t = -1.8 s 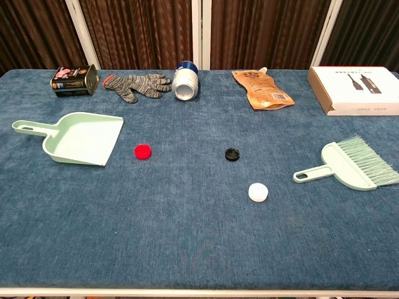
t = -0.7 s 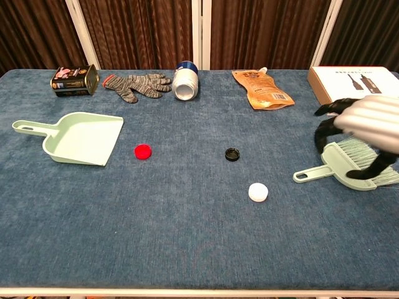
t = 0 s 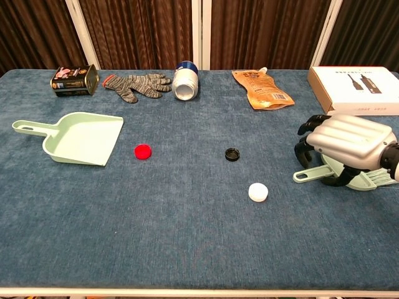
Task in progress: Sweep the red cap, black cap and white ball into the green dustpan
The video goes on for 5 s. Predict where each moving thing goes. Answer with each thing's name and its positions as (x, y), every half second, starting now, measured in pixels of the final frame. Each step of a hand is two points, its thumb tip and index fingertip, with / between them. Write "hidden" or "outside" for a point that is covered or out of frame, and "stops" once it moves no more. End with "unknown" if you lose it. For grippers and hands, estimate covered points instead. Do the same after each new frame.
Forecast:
green dustpan: (78, 138) (78, 138) (78, 138) (78, 138) (78, 138) (78, 138) (82, 137) (93, 137) (103, 142) (105, 144) (106, 146)
green hand brush: (352, 165) (357, 163) (377, 113) (390, 67) (387, 80) (388, 88) (383, 97) (323, 132) (270, 153) (250, 162) (232, 165)
white round cap: (258, 192) (258, 192) (258, 192) (258, 192) (258, 192) (258, 192) (258, 192) (258, 192) (258, 192) (254, 192) (243, 190)
left robot hand: outside outside (0, 121)/(12, 97) (41, 131)/(54, 106) (39, 140)/(45, 122) (43, 135)/(43, 125) (47, 134)/(45, 123) (58, 131)/(56, 120) (68, 134)/(67, 122) (70, 135)/(70, 123) (71, 137)/(70, 125)
right robot hand: (321, 181)/(308, 168) (323, 174)/(313, 163) (342, 109)/(333, 92) (358, 58)/(351, 42) (355, 71)/(348, 55) (355, 80)/(348, 64) (350, 86)/(342, 69) (296, 118)/(290, 100) (244, 137)/(238, 119) (223, 146)/(218, 127) (205, 148)/(201, 128)

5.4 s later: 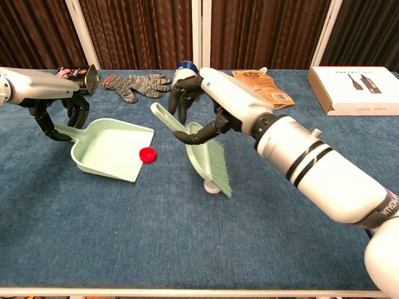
green dustpan: (107, 148) (115, 147) (134, 149) (148, 154) (161, 159) (164, 160) (165, 163) (168, 165) (167, 163) stops
green hand brush: (201, 153) (226, 131) (209, 148) (196, 153) (186, 151) (180, 149) (193, 150) (178, 151) (181, 135) (278, 138) (318, 155)
red cap: (148, 154) (150, 153) (170, 156) (183, 162) (188, 167) (187, 174) (186, 176) (183, 175) (177, 168) stops
black cap: hidden (206, 149) hidden hidden hidden hidden (184, 156) hidden hidden (178, 154) (178, 154)
white round cap: (213, 184) (210, 184) (210, 184) (209, 185) (207, 185) (205, 186) (203, 187) (193, 186) (179, 183) (183, 184) (185, 184)
left robot hand: (72, 139)/(70, 127) (80, 139)/(79, 128) (99, 139)/(98, 127) (113, 142)/(112, 130) (126, 145)/(124, 133) (130, 148)/(129, 135) (131, 150)/(130, 137) (133, 152)/(131, 139) (132, 147)/(133, 135) (110, 119)/(118, 104) outside
right robot hand: (174, 134)/(171, 114) (199, 114)/(193, 97) (181, 133)/(173, 117) (168, 140)/(160, 123) (158, 136)/(152, 117) (153, 133)/(148, 113) (166, 135)/(161, 115) (152, 136)/(149, 116) (158, 121)/(155, 100) (250, 132)/(241, 115) (307, 145)/(285, 120)

